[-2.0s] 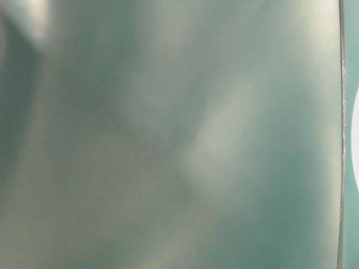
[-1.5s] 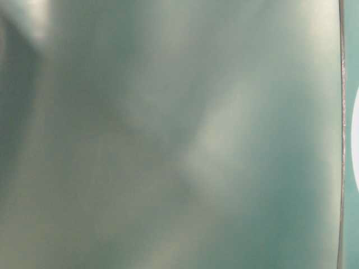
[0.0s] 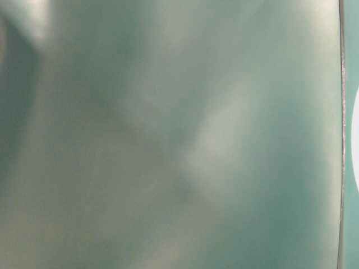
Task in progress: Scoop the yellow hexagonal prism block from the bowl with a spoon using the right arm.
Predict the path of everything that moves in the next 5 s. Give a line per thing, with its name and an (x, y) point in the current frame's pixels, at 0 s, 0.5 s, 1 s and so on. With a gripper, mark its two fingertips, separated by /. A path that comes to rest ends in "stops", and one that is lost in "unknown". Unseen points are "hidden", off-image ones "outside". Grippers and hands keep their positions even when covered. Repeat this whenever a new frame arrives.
red plastic spoon: hidden hidden hidden hidden hidden (352, 20) (337, 41) (348, 55) (352, 64) (357, 72) (357, 100)
black robot gripper: outside outside outside outside outside outside (316, 23)/(313, 32) (337, 50)/(334, 57) (348, 61)/(346, 65) (358, 73)/(358, 74) (358, 103)/(358, 102)

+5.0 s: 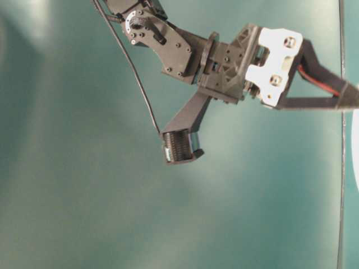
red plastic spoon: (357, 100) (356, 128) (353, 137) (348, 143) (337, 134) (333, 108) (329, 82) (352, 73) (357, 87) (357, 106) (355, 122)
black robot gripper: (358, 103)/(358, 101) (355, 128)/(353, 129) (351, 136)/(349, 137) (343, 141)/(341, 142) (326, 128)/(324, 132) (317, 101)/(315, 106) (309, 73)/(307, 79) (349, 73)/(348, 76) (358, 88)/(358, 89) (358, 107)/(357, 108) (354, 122)/(353, 123)

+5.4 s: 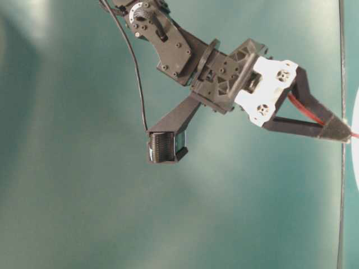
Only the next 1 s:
red plastic spoon: (354, 135) (328, 148) (239, 123)
yellow hexagonal prism block: hidden (330, 202) (244, 158)
black robot gripper: (351, 135)/(349, 137) (312, 133)/(310, 136) (227, 98)/(224, 104)

